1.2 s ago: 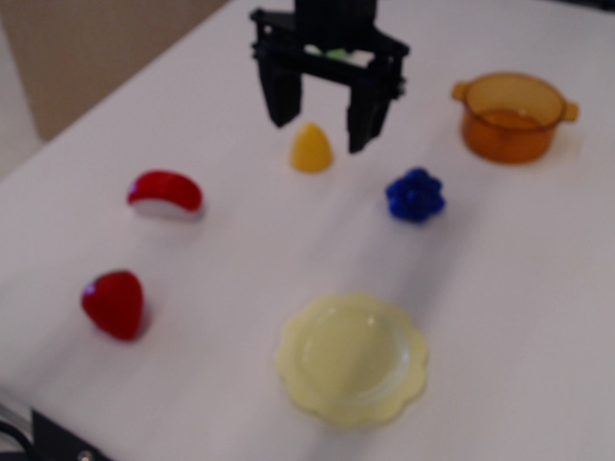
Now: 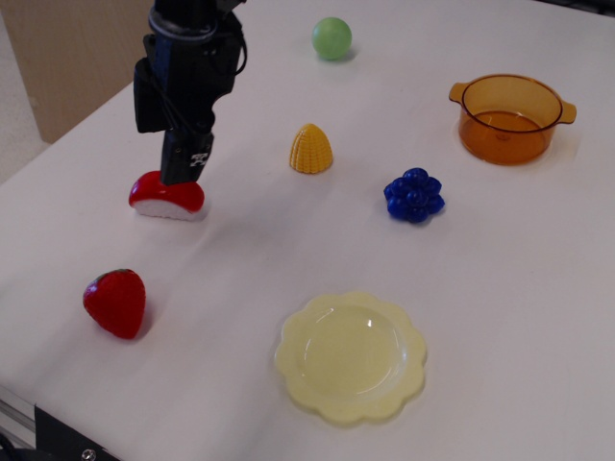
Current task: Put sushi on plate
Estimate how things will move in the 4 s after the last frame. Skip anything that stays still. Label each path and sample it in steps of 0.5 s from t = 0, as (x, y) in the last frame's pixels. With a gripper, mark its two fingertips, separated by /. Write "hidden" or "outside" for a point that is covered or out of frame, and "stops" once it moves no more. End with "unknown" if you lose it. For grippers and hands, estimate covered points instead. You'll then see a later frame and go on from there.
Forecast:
red and white toy sushi: (166, 195) (166, 195) (168, 193) (166, 190) (171, 200) (208, 240) (280, 304) (326, 325) (353, 337)
black robot gripper: (152, 131)/(179, 182) (144, 151)/(167, 197) (154, 177)/(175, 218) (160, 182)/(180, 216) (169, 192)/(192, 224) (202, 232)/(230, 269) (272, 292)/(293, 333) (311, 310)/(325, 351) (335, 321)/(344, 362)

